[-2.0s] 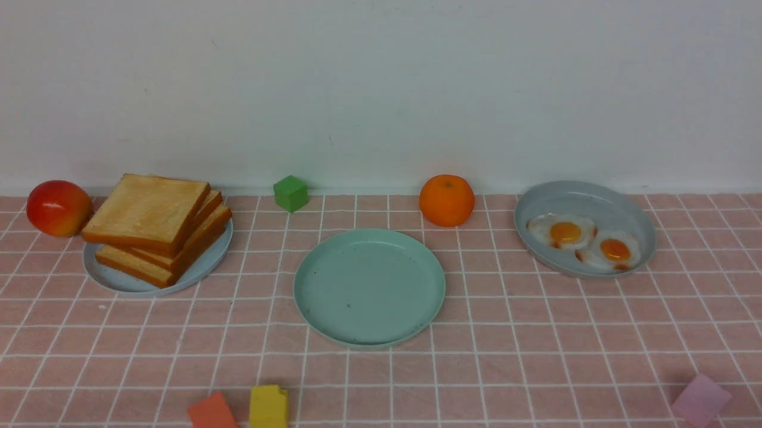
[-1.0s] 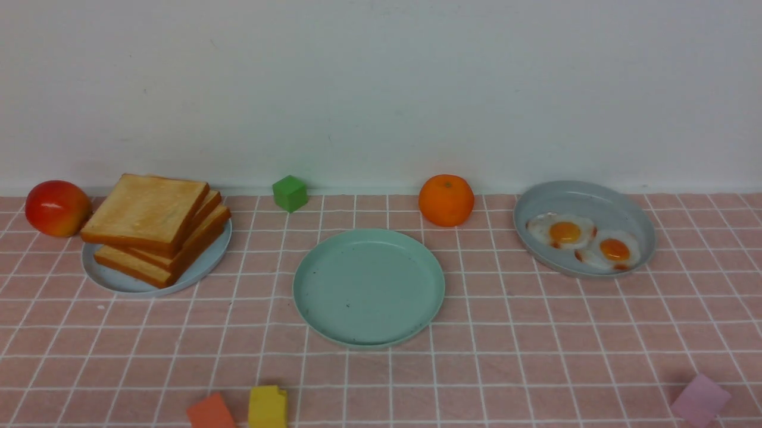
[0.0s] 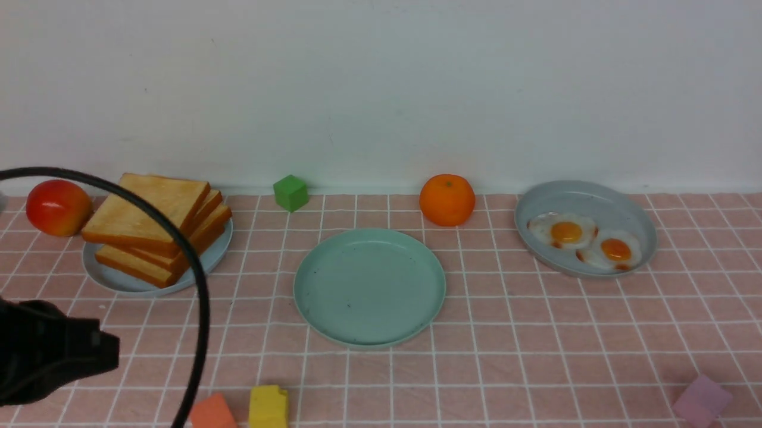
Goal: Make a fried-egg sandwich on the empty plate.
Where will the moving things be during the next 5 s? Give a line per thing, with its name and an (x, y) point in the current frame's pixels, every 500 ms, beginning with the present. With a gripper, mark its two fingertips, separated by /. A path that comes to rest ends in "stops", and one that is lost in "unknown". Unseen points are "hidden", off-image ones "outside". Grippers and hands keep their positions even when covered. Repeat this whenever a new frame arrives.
slice of toast: (146, 213) (146, 213) (146, 213) (146, 213) (146, 213) (146, 209) (147, 210) (148, 212) (148, 213) (192, 227) (266, 251)
robot's left gripper: (108, 354)/(108, 354) (179, 308)/(179, 308) (179, 229)/(179, 229) (158, 222)/(186, 228) (170, 230)/(187, 235) (177, 228)/(177, 228) (162, 212)/(185, 219) (168, 230)/(192, 237) (177, 237)/(181, 238) (185, 161)/(188, 162) (379, 278)/(381, 280)

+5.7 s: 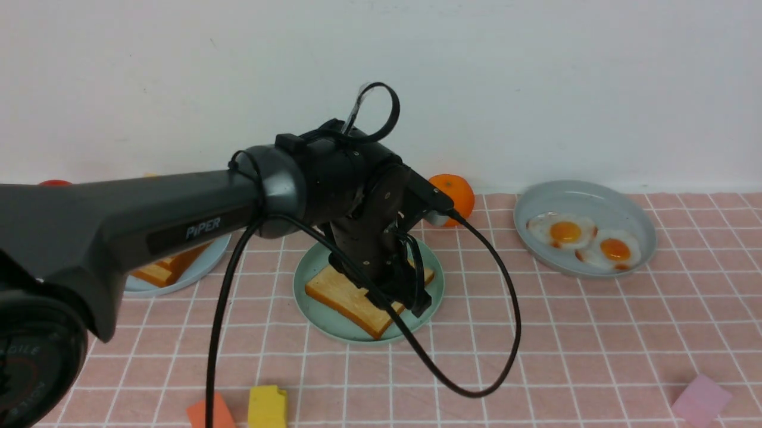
fried egg: (561, 231) (561, 231) (561, 231) (561, 231) (561, 231) (560, 231) (558, 232) (565, 196) (461, 211) (384, 246) (378, 262)
robot's left gripper: (368, 284)/(389, 304) (385, 168)/(388, 169) (114, 288)/(114, 288) (47, 256)/(47, 256) (78, 230)/(78, 230) (74, 224)/(74, 224) (73, 224)/(73, 224) (81, 247)/(81, 247) (81, 328)/(81, 328) (69, 329)/(69, 329) (68, 328)/(68, 328)
robot's right gripper: outside outside (625, 236)/(642, 235) (603, 207)/(626, 215) (578, 215)/(598, 222) (573, 219)/(593, 226) (572, 223)/(585, 228) (590, 184)/(595, 185) (459, 182)/(464, 184) (374, 229)/(379, 231) (377, 242)/(382, 244)

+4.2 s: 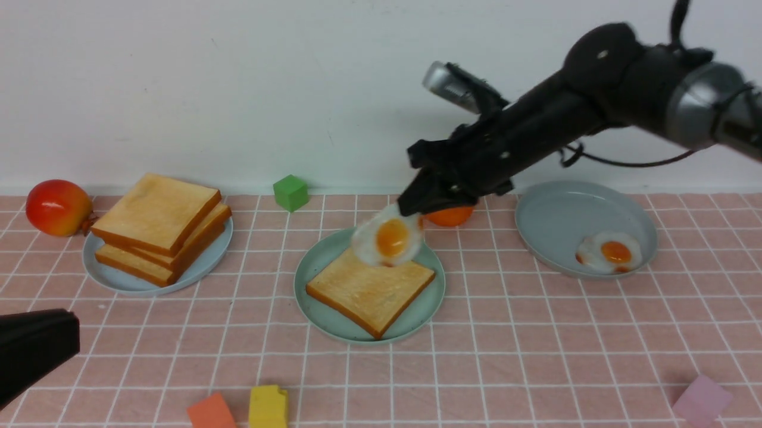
slice of toast: (156, 214) (156, 214) (156, 214) (156, 214) (156, 214) (156, 214) (156, 214) (155, 214) (155, 214) (177, 182) (231, 171)
fried egg: (388, 237) (382, 253) (375, 269) (371, 278) stops
robot's left gripper: (71, 330)/(71, 330) (68, 328)/(68, 328) (68, 328)/(68, 328) (70, 329)/(70, 329) (172, 308)/(172, 308) (149, 249)/(149, 249) (161, 218)/(188, 223) (165, 218)/(195, 230) (166, 226)/(192, 239) (169, 228)/(179, 233) (271, 188)/(275, 189)
robot's right gripper: (404, 208)/(409, 209) (374, 242)/(379, 245) (377, 249)/(390, 255) (426, 211)/(449, 216) (637, 209)/(638, 209) outside outside outside outside outside outside

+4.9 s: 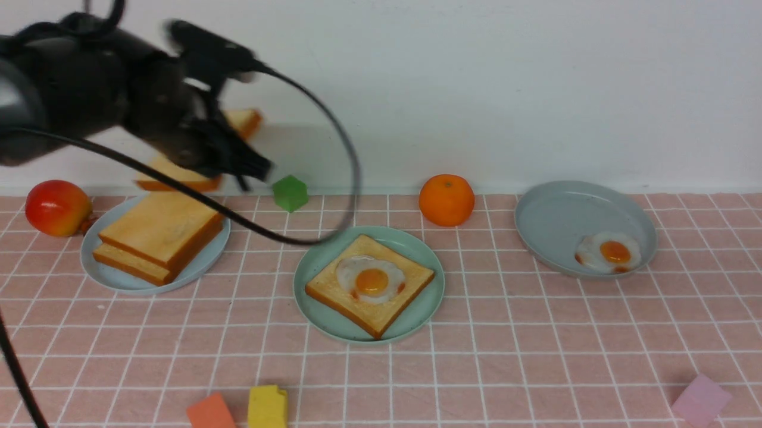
slice of toast: (199, 150) (361, 256) (364, 263) (366, 267) (367, 272) stops
robot's left gripper: (225, 163)/(228, 165) (373, 268)/(375, 271) (381, 282)/(383, 285) (383, 284)/(385, 286) (378, 281)/(393, 294) (381, 280)/(399, 294) (333, 99)/(333, 99) (144, 318)/(144, 318) (133, 368)/(133, 368) stops

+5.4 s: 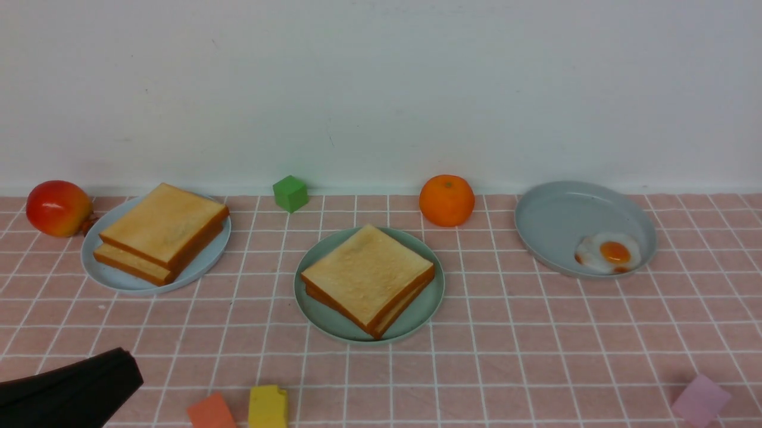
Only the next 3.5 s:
robot's left gripper: (133, 370)/(134, 371) (133, 370)/(135, 372) (133, 370)/(136, 373) (123, 362)/(127, 365) outside outside stops

